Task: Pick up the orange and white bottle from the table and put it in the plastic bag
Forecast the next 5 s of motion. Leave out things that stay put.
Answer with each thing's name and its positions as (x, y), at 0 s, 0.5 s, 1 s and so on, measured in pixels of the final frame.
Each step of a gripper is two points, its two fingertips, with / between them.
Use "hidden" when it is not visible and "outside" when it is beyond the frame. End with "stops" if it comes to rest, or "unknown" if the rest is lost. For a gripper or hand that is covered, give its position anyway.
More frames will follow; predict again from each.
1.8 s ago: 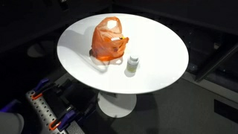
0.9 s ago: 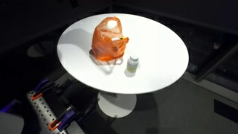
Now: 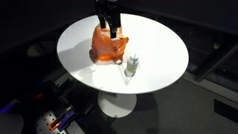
black robot gripper: (103, 28)/(113, 38) (108, 35)/(117, 45) (113, 38)/(120, 48) (121, 43)/(127, 53) (129, 47)/(133, 57) (136, 50)/(139, 59) (138, 45)/(140, 55) (135, 45)/(139, 54) (130, 47)/(136, 56) (130, 53)/(135, 60) (133, 54)/(137, 59)

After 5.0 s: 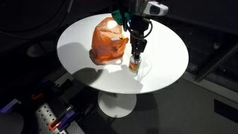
orange and white bottle: (135, 62) (137, 51) (139, 41) (137, 36) (134, 31) (126, 28) (118, 25) (111, 29) (106, 35) stops
black robot gripper: (133, 54)/(137, 59) (135, 42)/(139, 47) (137, 31)/(140, 36) (135, 26)/(138, 31) (131, 22)/(134, 26) (123, 18)/(126, 22) (115, 16)/(118, 19) (108, 20)/(111, 24) (103, 26)/(106, 30) (102, 19)/(107, 25) (102, 13)/(107, 20)

